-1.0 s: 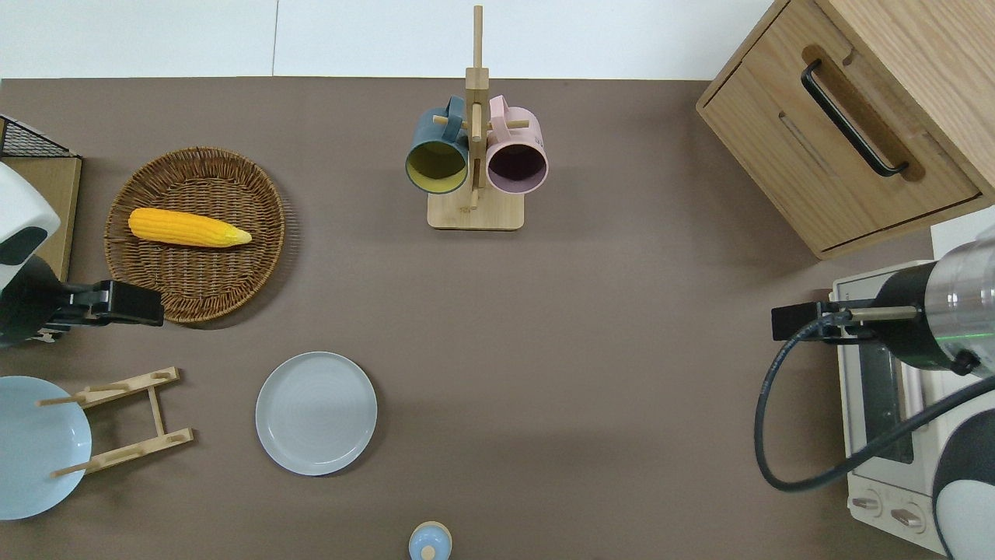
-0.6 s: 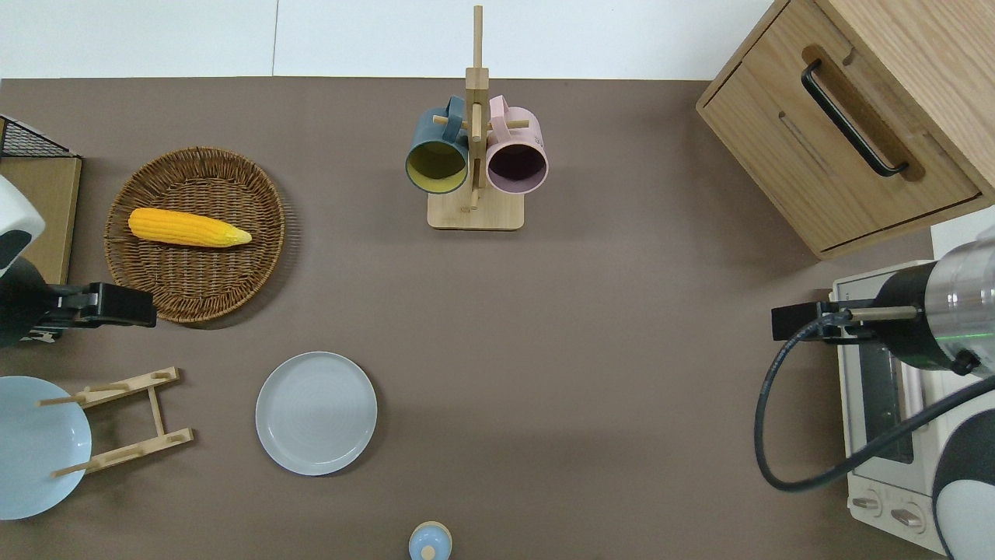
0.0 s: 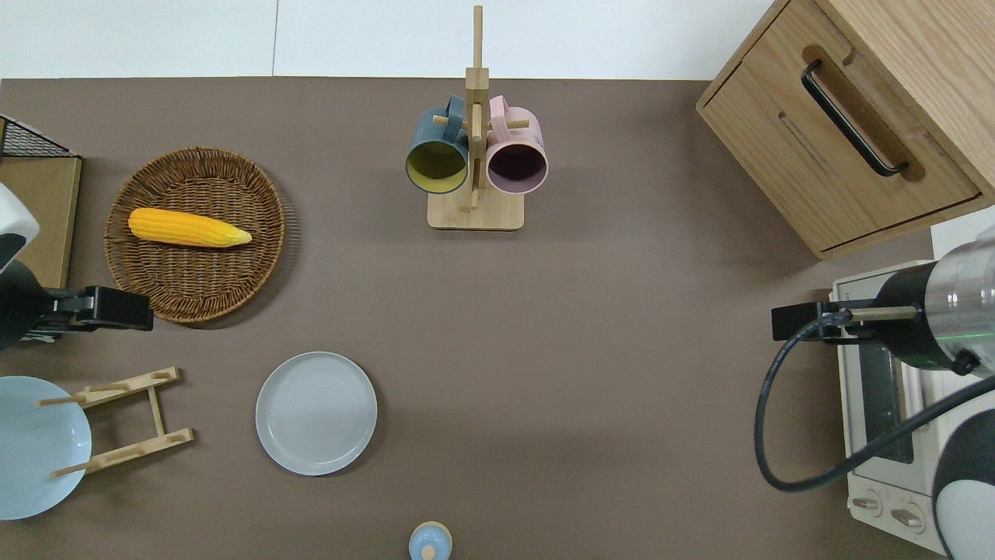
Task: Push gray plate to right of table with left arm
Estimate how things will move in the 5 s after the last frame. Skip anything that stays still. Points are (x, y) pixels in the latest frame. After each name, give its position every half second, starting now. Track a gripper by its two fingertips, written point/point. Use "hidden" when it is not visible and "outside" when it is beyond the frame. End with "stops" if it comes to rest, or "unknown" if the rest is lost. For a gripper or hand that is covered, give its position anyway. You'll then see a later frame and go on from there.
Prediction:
robot's left gripper: (149, 321)/(60, 327) (152, 330)/(63, 336) (156, 341)/(72, 348) (187, 355)/(112, 363) (215, 374)/(147, 382) (249, 391)/(188, 398) (272, 412)/(215, 420) (273, 423)/(219, 425) (275, 421)/(227, 423) (272, 422)/(251, 424) (265, 422)/(263, 423)

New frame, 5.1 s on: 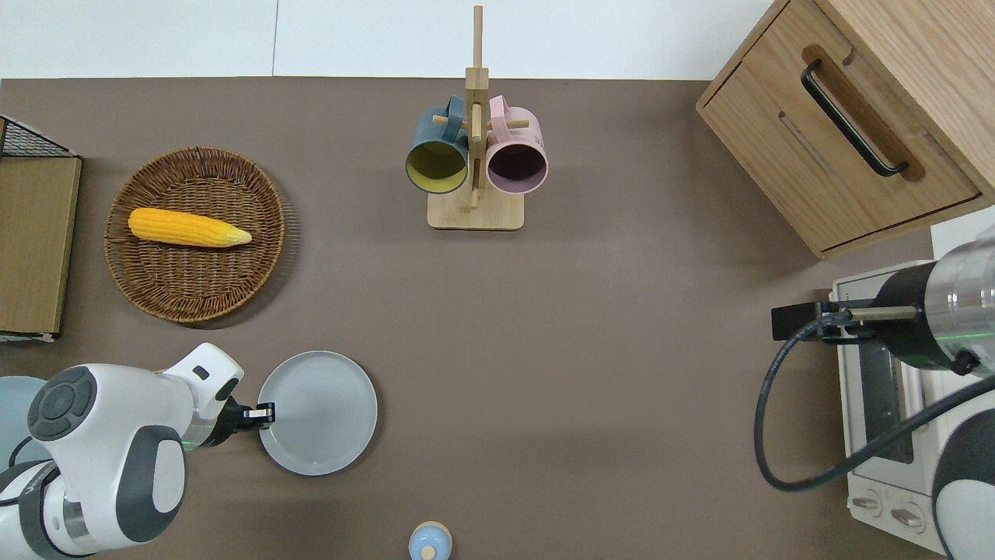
gray plate: (317, 412) (341, 409) (395, 406) (432, 404) (472, 404) (497, 401) (519, 399) (531, 397) stops
robot's left gripper: (265, 422)/(263, 423) (289, 420)/(287, 421) (344, 422)/(343, 422) (387, 425)/(386, 425) (424, 426)/(422, 426) (448, 425)/(447, 426) (470, 424)/(469, 424) (481, 421)/(480, 421) (497, 413)/(474, 424) (520, 405)/(473, 430) (494, 386)/(442, 416)

